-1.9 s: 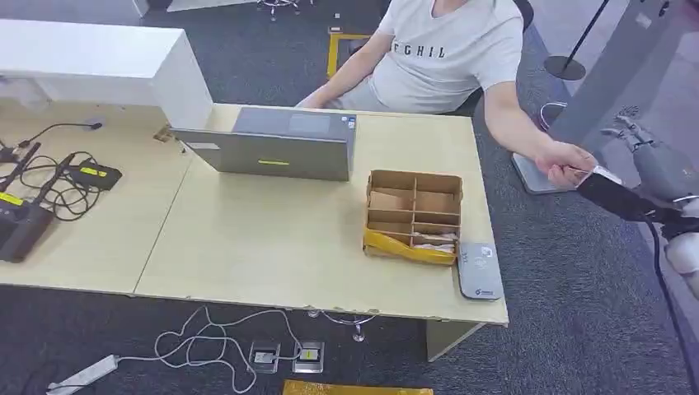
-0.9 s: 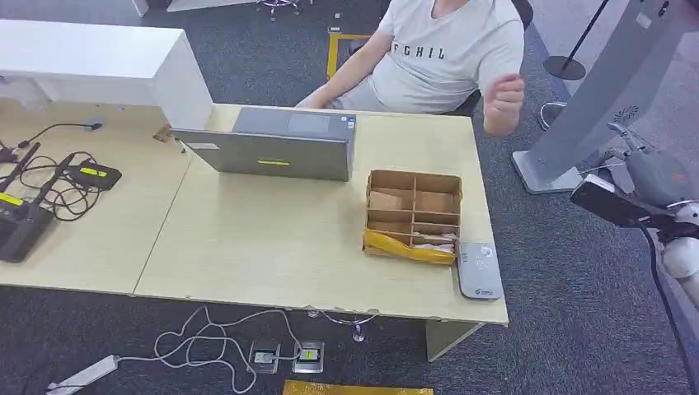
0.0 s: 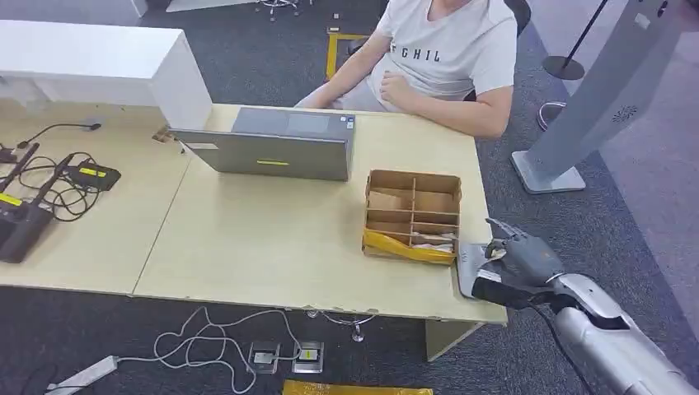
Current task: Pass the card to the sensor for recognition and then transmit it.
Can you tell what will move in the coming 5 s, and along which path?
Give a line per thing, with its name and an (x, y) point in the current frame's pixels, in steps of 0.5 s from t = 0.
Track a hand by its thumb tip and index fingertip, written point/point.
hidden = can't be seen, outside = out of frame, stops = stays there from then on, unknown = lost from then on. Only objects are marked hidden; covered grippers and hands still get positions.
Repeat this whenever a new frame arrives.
yellow printed card: (496, 255) (488, 262) (523, 223) (589, 145) (545, 156) (510, 144) (487, 115) (407, 61) (400, 91) (396, 113) (389, 119)
right robot hand: (490, 262)/(487, 252) (480, 268)/(479, 258) (520, 231)/(517, 218) (594, 154)/(585, 136) (547, 165)/(537, 149) (519, 164)/(510, 142) (514, 159)/(506, 127) (520, 188)/(522, 144) (521, 223)/(521, 167) (477, 266)/(483, 199) (422, 289)/(436, 228)
human hand on the right: (388, 73)/(382, 85) (387, 74)/(381, 86) (387, 72)/(381, 85) (409, 66)/(400, 77) (469, 92)/(455, 108) (505, 128)/(491, 149) (484, 106)/(472, 115) (416, 61)/(404, 66) (397, 85)/(387, 89) (393, 99)/(390, 111) (379, 113)/(383, 124)

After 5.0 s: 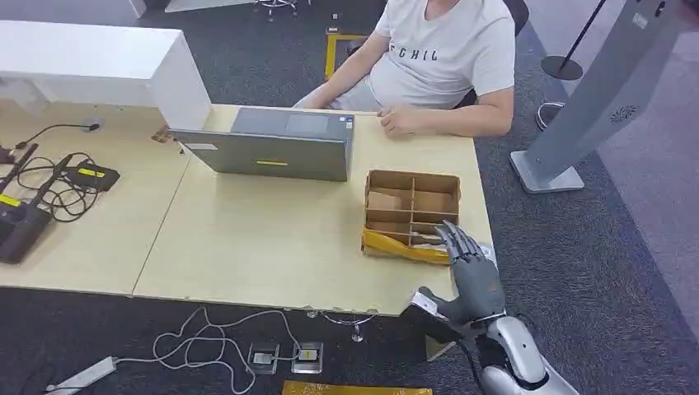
right robot hand: (422, 289)/(436, 228) (418, 269)/(430, 210) (435, 248)/(446, 186) (440, 245)/(451, 184) (442, 247)/(453, 187) (441, 250)/(453, 191) (439, 252)/(451, 197) (436, 251)/(449, 200) (433, 247)/(445, 195) (430, 246)/(441, 193) (429, 247)/(436, 196)

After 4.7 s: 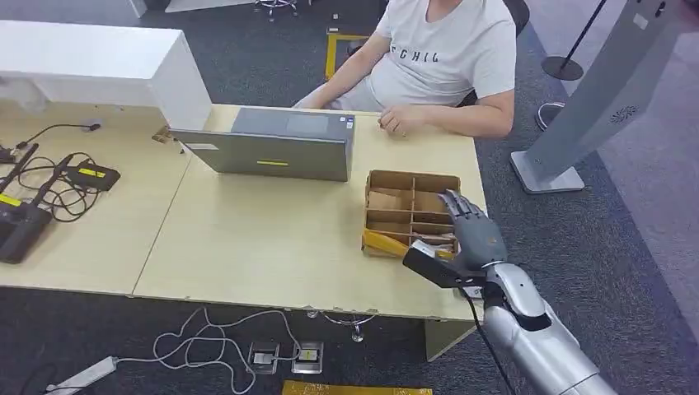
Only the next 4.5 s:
yellow printed card: (393, 128) (389, 123) (385, 110) (381, 97) (382, 106) (383, 115) (383, 128) stops
thin pale card: (435, 237) (435, 237) (434, 237) (434, 231) (442, 196) (451, 161) (455, 120) (443, 123) (441, 109) (441, 89)
right robot hand: (429, 247)/(439, 194) (428, 247)/(434, 197) (429, 248)/(432, 212) (431, 240)/(431, 224) (441, 201)/(436, 191) (451, 162)/(440, 159) (458, 120)/(444, 118) (447, 121)/(437, 119) (457, 134)/(457, 105) (472, 146)/(484, 85)
human hand on the right: (380, 117)/(382, 128) (379, 114)/(381, 123) (381, 104)/(382, 113) (384, 94)/(384, 102) (384, 99)/(384, 107) (384, 104)/(385, 112) (390, 119)/(386, 131) (427, 111)/(417, 116) (438, 96)/(427, 103) (440, 82)/(429, 93)

